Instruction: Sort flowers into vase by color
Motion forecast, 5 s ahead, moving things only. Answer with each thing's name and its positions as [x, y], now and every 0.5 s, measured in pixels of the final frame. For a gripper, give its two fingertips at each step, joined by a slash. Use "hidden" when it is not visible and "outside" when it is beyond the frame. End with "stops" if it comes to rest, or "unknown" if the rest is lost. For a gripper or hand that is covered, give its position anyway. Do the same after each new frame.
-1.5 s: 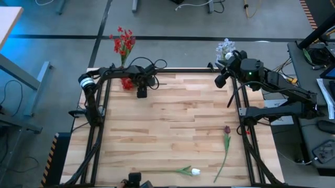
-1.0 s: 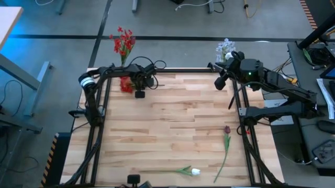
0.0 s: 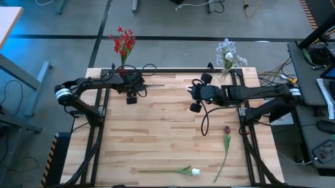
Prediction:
red flower bunch: [136, 85] [140, 91] [144, 97] [148, 103] [150, 107] [151, 110] [152, 110] [149, 108] [150, 109] [150, 109] [148, 108]
robot's left gripper: [133, 88]/[134, 91] [135, 84]/[135, 90] [136, 94]/[136, 94] [145, 106]/[145, 106] [149, 110]/[149, 110] [149, 112]/[149, 112] [150, 112]/[150, 112] [148, 108]/[148, 110] [147, 110]/[147, 110] [148, 110]/[148, 110] [149, 104]/[150, 106]
robot's right gripper: [188, 90]/[189, 88] [187, 90]/[187, 89] [189, 92]/[189, 91] [176, 104]/[177, 100] [164, 103]/[163, 99] [158, 100]/[158, 99] [159, 100]/[159, 100] [158, 103]/[158, 103] [161, 105]/[160, 101] [156, 103]/[155, 100] [156, 101]/[156, 100]

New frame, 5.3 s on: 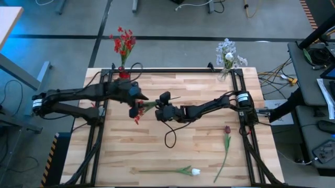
red flower bunch: [147, 107] [147, 107] [144, 104] [143, 93] [143, 77] [133, 70] [123, 68] [117, 80] [118, 84] stops
robot's left gripper: [148, 100]/[148, 105] [142, 100]/[142, 106] [136, 101]/[136, 107] [130, 103]/[130, 109] [126, 102]/[126, 109] [124, 101]/[124, 108] [126, 96]/[128, 102] [124, 92]/[126, 98] [129, 93]/[130, 99] [132, 93]/[133, 96] [131, 90]/[131, 90]
robot's right gripper: [156, 100]/[156, 100] [154, 102]/[154, 101] [154, 103]/[154, 103] [148, 94]/[148, 93] [137, 77]/[137, 77] [129, 63]/[129, 63] [123, 74]/[123, 74] [122, 87]/[122, 86] [123, 90]/[123, 90] [123, 92]/[123, 92] [124, 92]/[124, 88]

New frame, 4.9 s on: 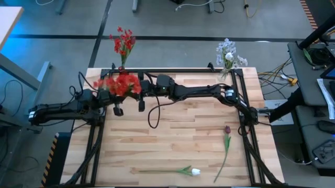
red flower bunch: [119, 87] [114, 77] [110, 66] [105, 56] [111, 54] [115, 53] [114, 53] [114, 54] [115, 55] [114, 59] [116, 62]
red vase with flowers: [124, 52] [124, 52] [124, 52] [124, 52] [124, 52] [124, 52] [125, 54] [122, 53] [119, 51] [118, 51] [117, 52]
robot's left gripper: [132, 91]/[132, 91] [131, 88]/[131, 88] [129, 81]/[129, 81] [119, 63]/[119, 63] [121, 61]/[121, 61] [121, 60]/[121, 60] [119, 59]/[119, 59] [119, 60]/[119, 60] [119, 61]/[120, 62] [118, 62]/[122, 63] [120, 65]/[125, 66]
robot's right gripper: [123, 92]/[123, 89] [133, 91]/[133, 89] [153, 94]/[153, 94] [165, 96]/[165, 96] stops

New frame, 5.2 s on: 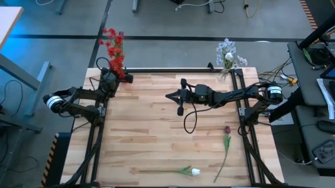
robot's left gripper: [119, 65]/[126, 67] [117, 66]/[125, 68] [119, 69]/[126, 73] [119, 73]/[126, 77] [126, 81]/[132, 86] [134, 95]/[138, 100] [140, 107]/[141, 110] [142, 111]/[142, 112] [144, 112]/[144, 114] stops
robot's right gripper: [165, 96]/[165, 95] [165, 96]/[165, 96] [166, 96]/[166, 96] [166, 96]/[166, 96] [166, 97]/[166, 97] [169, 101]/[169, 101] [184, 113]/[184, 113] [200, 121]/[200, 121] [217, 140]/[217, 140] [227, 148]/[229, 147] [228, 150]/[231, 149]

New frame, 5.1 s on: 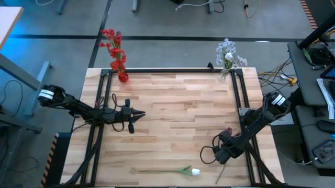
dark red tulip: [227, 150] [207, 139] [187, 127] [171, 118] [165, 115] [166, 113] [165, 109] [165, 105] [144, 89] [120, 73] [102, 68]
robot's left gripper: [145, 113]/[146, 114] [146, 114]/[146, 116] [152, 121]/[152, 122] [151, 120]/[151, 121] [154, 115]/[154, 120] [161, 109]/[161, 115] [167, 111]/[167, 116] [165, 107]/[165, 107] [146, 86]/[146, 86] [120, 75]/[120, 75] [105, 68]/[105, 68]
robot's right gripper: [228, 150]/[230, 149] [215, 141]/[215, 141] [195, 121]/[195, 121] [169, 120]/[169, 120] [165, 114]/[165, 114] [165, 113]/[165, 113] [164, 114]/[164, 114] [163, 108]/[164, 106] [165, 102]/[168, 96] [167, 99]/[167, 99] [167, 99]/[167, 99]

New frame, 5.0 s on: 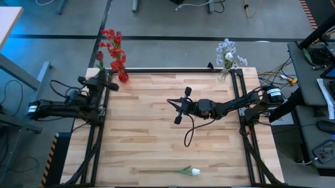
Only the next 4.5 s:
dark red tulip: [102, 68] [103, 64] [110, 55] [113, 44] [115, 44] [114, 46] [113, 48] [113, 48] stops
robot's left gripper: [105, 68]/[105, 68] [104, 63]/[104, 63] [111, 56]/[111, 56] [110, 48]/[110, 48] [114, 50]/[114, 50] [114, 53]/[114, 53] [113, 52]/[113, 52] [113, 53]/[113, 53] [113, 55]/[114, 55] [111, 54]/[116, 56]

